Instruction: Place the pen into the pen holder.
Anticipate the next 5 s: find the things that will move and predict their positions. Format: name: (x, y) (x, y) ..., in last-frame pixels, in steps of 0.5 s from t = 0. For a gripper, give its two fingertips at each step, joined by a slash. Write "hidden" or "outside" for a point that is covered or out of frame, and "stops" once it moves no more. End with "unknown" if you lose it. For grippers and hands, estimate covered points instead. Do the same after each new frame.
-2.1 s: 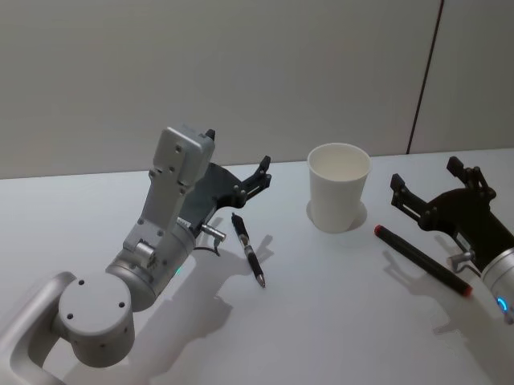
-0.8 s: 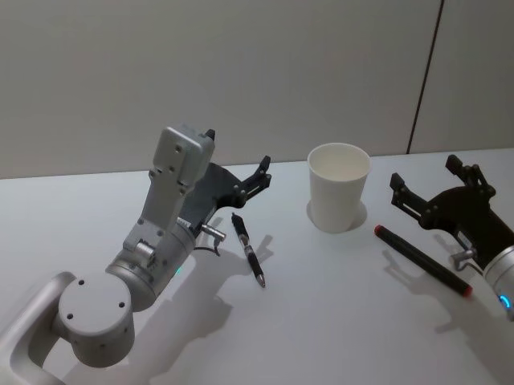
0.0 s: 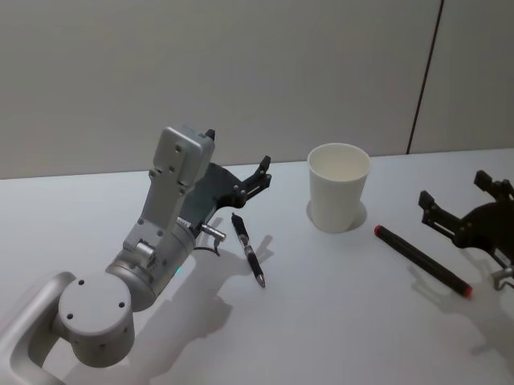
robot's right gripper: (423, 195)/(477, 175) (437, 205)/(492, 186) (432, 212)/(485, 194) (424, 227)/(474, 209) (415, 243)/(464, 225) (401, 253)/(448, 233) (392, 259)/(438, 238) (386, 262)/(430, 240) (385, 262)/(430, 241) stops

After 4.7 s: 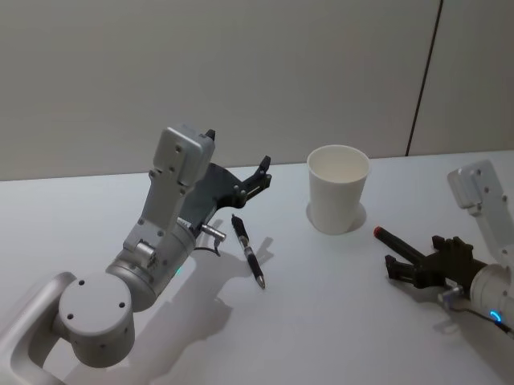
black marker with red ends: (423, 261) (423, 261) (423, 261) (423, 261) (423, 261) (422, 263) (422, 264) (422, 250) (425, 229) (432, 184) (434, 122)
robot's right gripper: (388, 263)/(433, 243) (390, 263)/(430, 245) (392, 262)/(428, 245) (394, 260)/(426, 246) (395, 256)/(422, 243) (397, 252)/(418, 243) (404, 249)/(413, 245) (404, 243)/(413, 239) (408, 213)/(417, 209) (417, 166)/(427, 162) (422, 104)/(433, 99)

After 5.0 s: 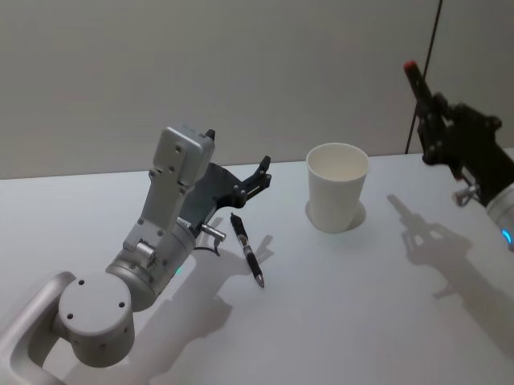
black marker with red ends: (434, 122) (405, 90) (376, 67) (353, 83) (337, 96) (330, 112) (339, 147) (346, 176) stops
robot's right gripper: (422, 104)/(433, 99) (402, 48)/(413, 43) (364, 51)/(375, 46) (341, 68)/(351, 63) (325, 81)/(334, 75) (316, 92)/(325, 87) (311, 99)/(325, 90) (298, 107)/(335, 84) (305, 107)/(351, 79) (331, 110)/(380, 84) (349, 124)/(400, 101)

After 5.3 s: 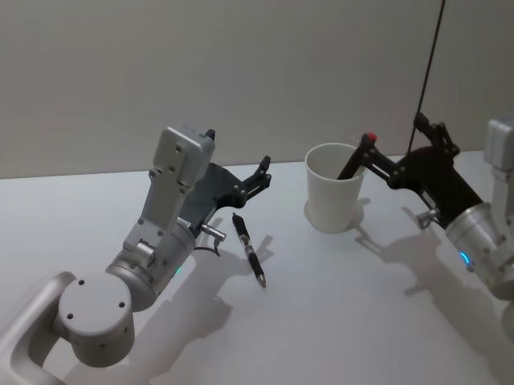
robot's left gripper: (213, 135)/(265, 162) (213, 135)/(265, 162) (213, 135)/(265, 162) (215, 138)/(266, 164) (215, 158)/(266, 182) (216, 189)/(266, 212) (226, 211)/(275, 232) (228, 224)/(276, 241) (220, 231)/(268, 242) (218, 237)/(266, 248) (220, 240)/(267, 252)
robot's right gripper: (365, 138)/(416, 117) (386, 164)/(440, 145) (395, 178)/(450, 161) stops

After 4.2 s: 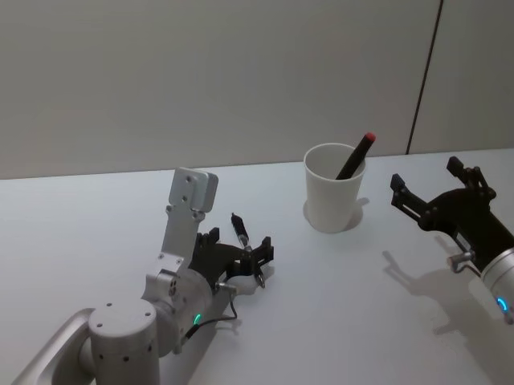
robot's left gripper: (218, 234)/(267, 244) (219, 239)/(266, 250) (220, 241)/(268, 254) (224, 244)/(272, 258) (229, 246)/(271, 259) (232, 247)/(270, 259) (233, 247)/(267, 258) (234, 247)/(263, 256) (235, 247)/(259, 256) (236, 248)/(256, 255) (237, 248)/(253, 254)

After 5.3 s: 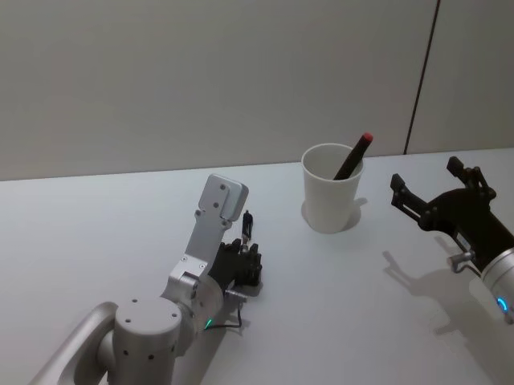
black and silver ballpoint pen: (245, 248) (246, 246) (246, 240) (236, 221) (227, 202) (222, 176) (234, 147) (272, 137) (323, 144) (349, 150) (359, 150)
robot's left gripper: (238, 248)/(251, 253) (239, 249)/(248, 252) (240, 248)/(248, 251) (239, 239)/(247, 242) (226, 211)/(234, 213) (213, 181)/(221, 182) (224, 153)/(232, 155) (260, 143)/(268, 145) (312, 154)/(320, 158) (345, 163)/(352, 168) (348, 158)/(356, 163)

